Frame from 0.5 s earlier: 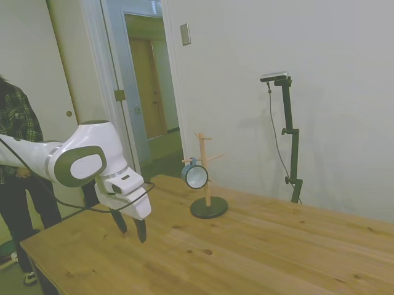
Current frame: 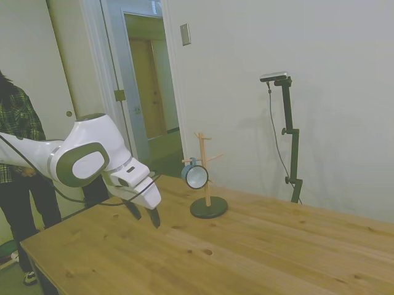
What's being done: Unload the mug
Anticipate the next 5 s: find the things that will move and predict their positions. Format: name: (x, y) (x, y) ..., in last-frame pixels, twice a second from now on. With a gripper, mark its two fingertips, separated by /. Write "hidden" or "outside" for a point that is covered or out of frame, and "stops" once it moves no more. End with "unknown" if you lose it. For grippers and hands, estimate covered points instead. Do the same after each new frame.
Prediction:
blue enamel mug: (195, 175) (195, 175) (195, 175) (195, 175) (195, 175) (195, 175) (194, 175) (192, 175) (188, 173) (184, 171) (179, 171)
gripper: (159, 224)/(142, 216) (193, 196)/(175, 190) (193, 183)/(174, 178) (195, 180)/(176, 176) (197, 178)/(178, 173) (197, 177)/(178, 173) (193, 176)/(177, 172) (190, 176)/(181, 174) (182, 174)/(182, 173) (178, 172)/(178, 172) (171, 170)/(171, 170)

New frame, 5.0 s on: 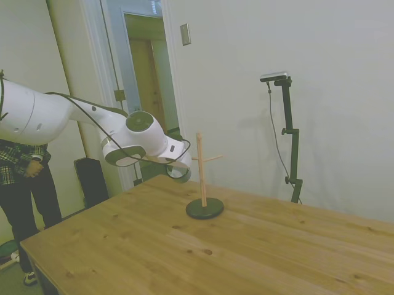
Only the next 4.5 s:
blue enamel mug: (179, 171) (169, 175) (159, 178) (153, 187) (153, 203) (154, 219) (158, 226) (159, 227) stops
gripper: (171, 170)/(171, 170) (162, 168)/(162, 168) (151, 172)/(151, 172) (133, 185)/(133, 185) (134, 209)/(134, 209) (144, 220)/(144, 220) (152, 226)/(152, 226) (151, 227)/(151, 227) (153, 224)/(150, 224) (159, 202)/(146, 201)

